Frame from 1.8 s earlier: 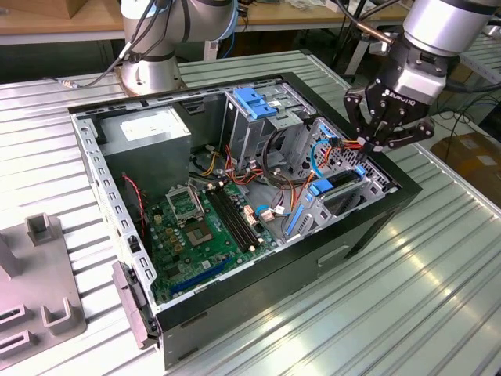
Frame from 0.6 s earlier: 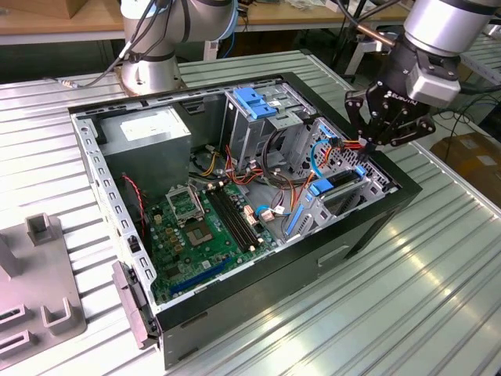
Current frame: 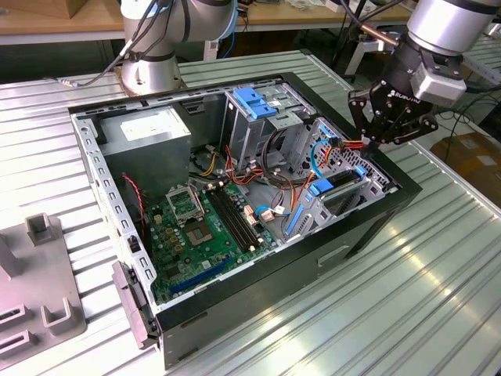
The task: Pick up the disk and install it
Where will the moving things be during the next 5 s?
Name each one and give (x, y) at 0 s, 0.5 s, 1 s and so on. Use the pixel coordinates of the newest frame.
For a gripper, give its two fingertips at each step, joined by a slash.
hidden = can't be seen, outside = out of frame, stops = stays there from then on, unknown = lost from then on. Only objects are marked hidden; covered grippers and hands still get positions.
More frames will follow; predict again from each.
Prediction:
gripper: (365, 153)/(365, 153) (366, 151)/(366, 151) (366, 150)/(366, 150) (371, 148)/(371, 148) (373, 146)/(373, 146) (372, 143)/(372, 143) (371, 138)/(371, 138) (365, 134)/(372, 135) (361, 134)/(376, 136) stops

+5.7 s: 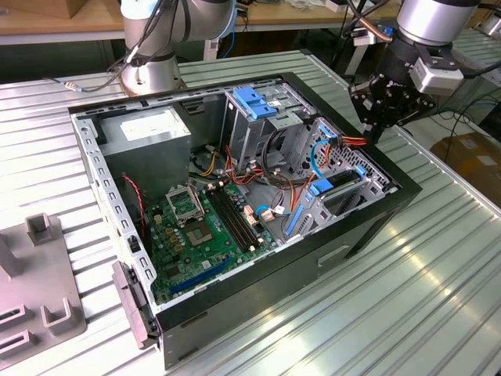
black power connector with colored wires: (368, 143) (368, 142) (368, 142) (363, 144) (357, 147) (356, 148) (356, 148) (356, 148) (355, 148) stops
gripper: (367, 138)/(371, 139) (368, 136)/(372, 136) (368, 136)/(372, 136) (367, 136)/(371, 137) (357, 142)/(361, 143) (358, 142)/(362, 143) (357, 143)/(361, 144) (357, 143)/(361, 144) (356, 144)/(360, 145) stops

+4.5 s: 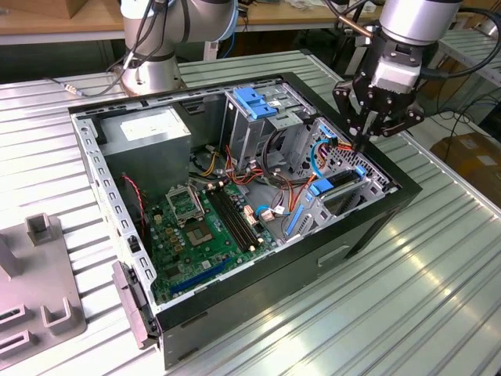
black power connector with colored wires: (355, 149) (352, 151) (350, 153) (348, 155) (346, 158) (344, 160) (344, 160) (344, 161) (344, 161) (345, 163) (345, 166)
gripper: (356, 144)/(360, 146) (355, 147)/(359, 148) (352, 149)/(356, 151) (351, 151)/(355, 152) (350, 152)/(354, 154) (349, 155)/(353, 157) (348, 156)/(351, 158) (348, 156)/(351, 158) (348, 157)/(351, 159) (350, 160)/(353, 162) (350, 162)/(353, 164)

